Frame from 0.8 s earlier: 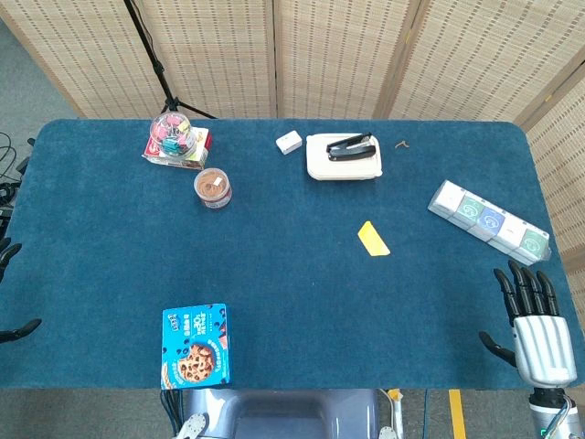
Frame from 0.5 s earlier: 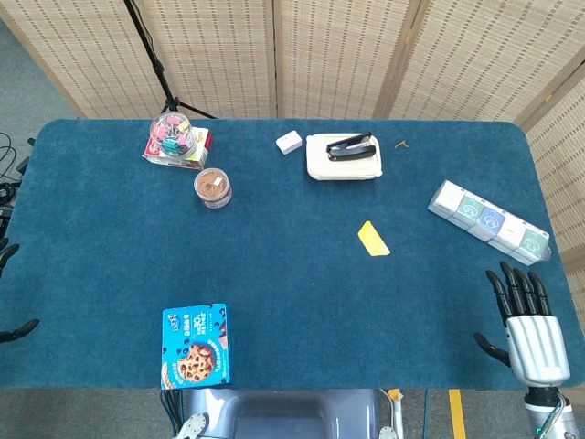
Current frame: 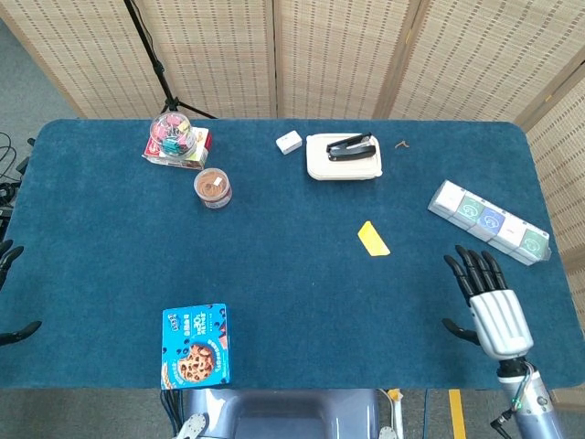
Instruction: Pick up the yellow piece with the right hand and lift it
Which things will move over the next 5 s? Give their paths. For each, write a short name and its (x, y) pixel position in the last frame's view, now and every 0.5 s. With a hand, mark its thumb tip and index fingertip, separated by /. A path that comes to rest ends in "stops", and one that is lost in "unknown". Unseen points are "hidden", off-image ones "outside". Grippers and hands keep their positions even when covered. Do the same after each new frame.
yellow piece: (373, 240) (373, 240) (373, 240) (373, 240) (373, 240) (373, 240) (372, 239) (371, 238) (370, 236) (370, 234) (367, 217)
left robot hand: (40, 323)/(23, 248) (42, 320)/(25, 246) (44, 317)/(27, 243) (48, 314)/(33, 241) stops
right robot hand: (444, 320)/(446, 257) (395, 280)/(382, 230) (378, 262)/(361, 217) (377, 259)/(360, 216) (376, 258)/(359, 217) (377, 254)/(363, 215) (379, 250)/(366, 214) (377, 246)/(367, 219) (376, 243)/(368, 223) (375, 240)/(369, 221) (373, 218)/(368, 200)

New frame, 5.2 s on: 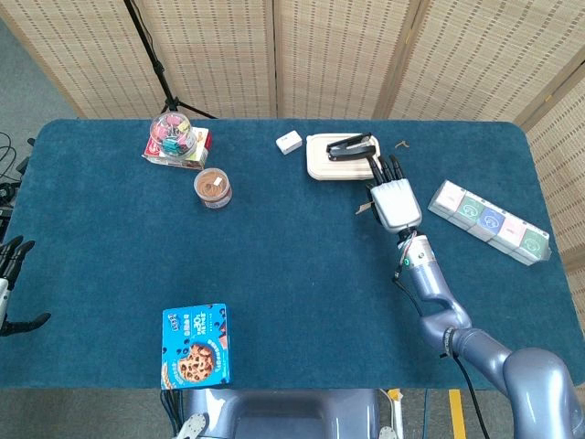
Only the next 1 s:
yellow piece: (367, 208) (373, 212) (423, 270)
left robot hand: (49, 315)/(34, 242) (47, 316)/(30, 243) (33, 321)/(12, 247)
right robot hand: (372, 206)/(368, 187) (380, 209)/(371, 163) (431, 266)/(433, 207)

